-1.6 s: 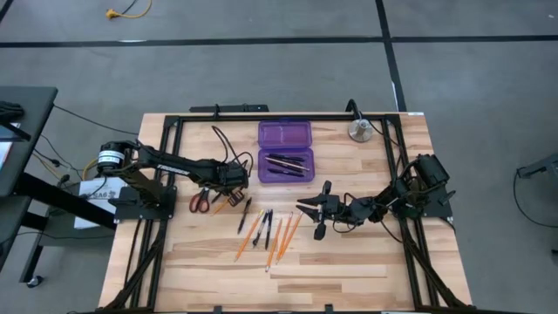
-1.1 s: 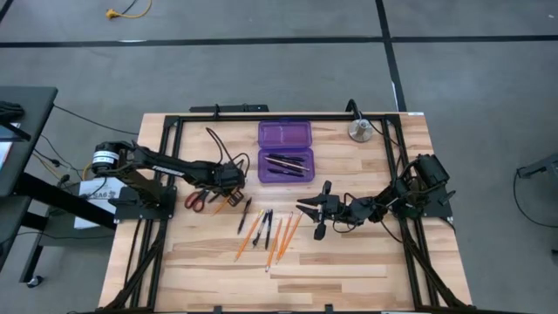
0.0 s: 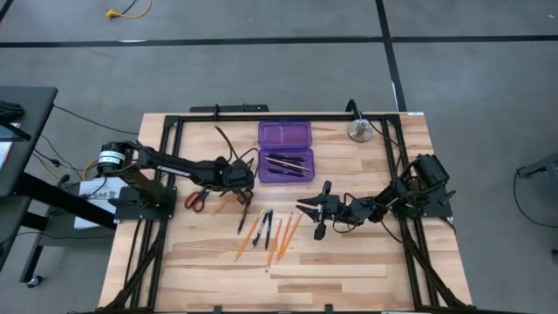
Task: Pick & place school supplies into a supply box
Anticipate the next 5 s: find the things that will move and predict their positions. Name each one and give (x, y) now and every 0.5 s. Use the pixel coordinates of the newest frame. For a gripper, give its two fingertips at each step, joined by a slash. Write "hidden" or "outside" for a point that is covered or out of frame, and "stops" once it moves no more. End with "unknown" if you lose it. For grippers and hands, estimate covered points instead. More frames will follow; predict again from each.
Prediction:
black pen: (233, 183) (254, 177) (274, 172) (284, 174) stops
robot's left gripper: (241, 179)/(242, 179) (265, 166)/(266, 168) (283, 168)/(283, 169) (286, 166)/(286, 167) (288, 163)/(289, 167) (284, 165)/(286, 170) (258, 200)/(259, 205) (230, 194)/(233, 199) (229, 194)/(231, 198) stops

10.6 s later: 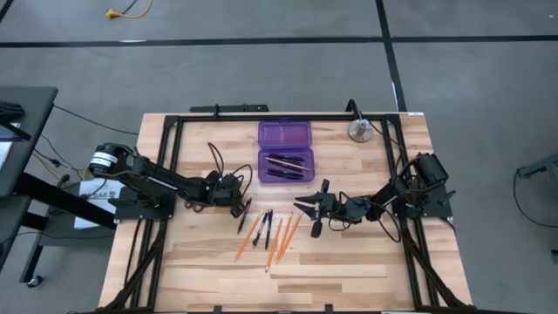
orange pencil: hidden hidden (263, 170) (273, 165) (281, 160) (284, 163) stops
robot's left gripper: (237, 192)/(237, 192) (245, 192)/(246, 192) (261, 172)/(261, 173) (279, 159)/(279, 160) (293, 159)/(293, 159) (292, 156)/(293, 161) (265, 159)/(266, 164) (253, 179)/(254, 184) (234, 194)/(234, 200) (227, 214)/(227, 220) (236, 204)/(238, 208)
robot's right gripper: (294, 203)/(295, 199) (294, 203)/(295, 199) (294, 203)/(295, 199) (294, 202)/(294, 198) (294, 204)/(294, 200) (294, 206)/(295, 201) (294, 206)/(295, 201) (294, 206)/(295, 201) (294, 206)/(295, 201) (293, 205)/(294, 201) (288, 188)/(289, 183)

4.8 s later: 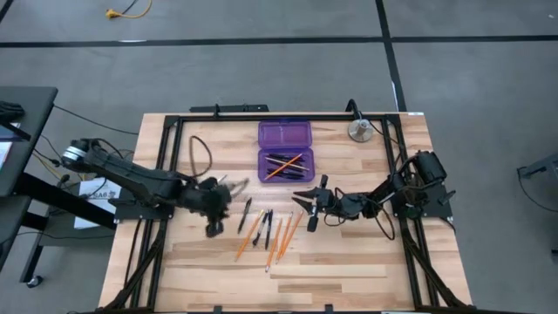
robot's left gripper: (230, 210)/(230, 215) (244, 207)/(246, 211) (246, 217)/(250, 221) (256, 213)/(261, 216) (252, 210)/(257, 213) (246, 208)/(250, 211) (243, 213)/(247, 216) (242, 216)/(246, 219) (243, 216)/(244, 216) (241, 201)/(242, 201) (263, 178)/(264, 179)
robot's right gripper: (292, 197)/(293, 193) (283, 185)/(284, 180) (299, 221)/(299, 217) (320, 263)/(318, 258) (329, 276)/(327, 271) (327, 273)/(324, 268) stops

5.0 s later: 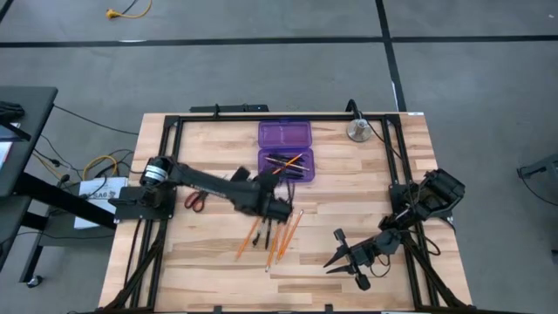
robot's left gripper: (262, 181)/(263, 181) (285, 159)/(285, 160) (287, 152)/(290, 158) (294, 192)/(297, 199) (279, 242)/(284, 248) (249, 250)/(255, 255) (240, 242)/(246, 248) (234, 243)/(239, 248) (234, 243)/(240, 248) (240, 243)/(246, 248) (239, 246)/(245, 250)

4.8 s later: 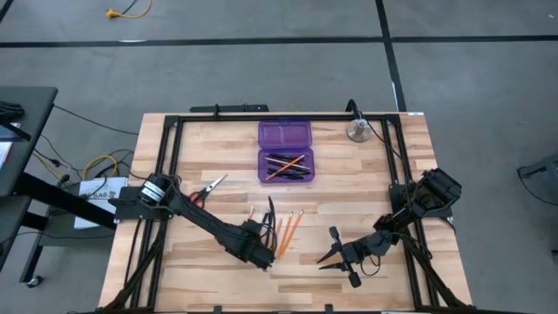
orange pencil: (246, 233) (248, 234) (246, 216) (242, 207) (242, 206) (248, 208) (253, 209) stops
robot's left gripper: (240, 246)/(246, 251) (243, 244)/(244, 245) (243, 226)/(243, 226) (237, 217)/(237, 217) (239, 219)/(239, 219) (240, 217)/(240, 218) (244, 210)/(244, 210) (259, 198)/(261, 200) (258, 187)/(259, 188) (260, 183)/(261, 184) (256, 183)/(264, 189)

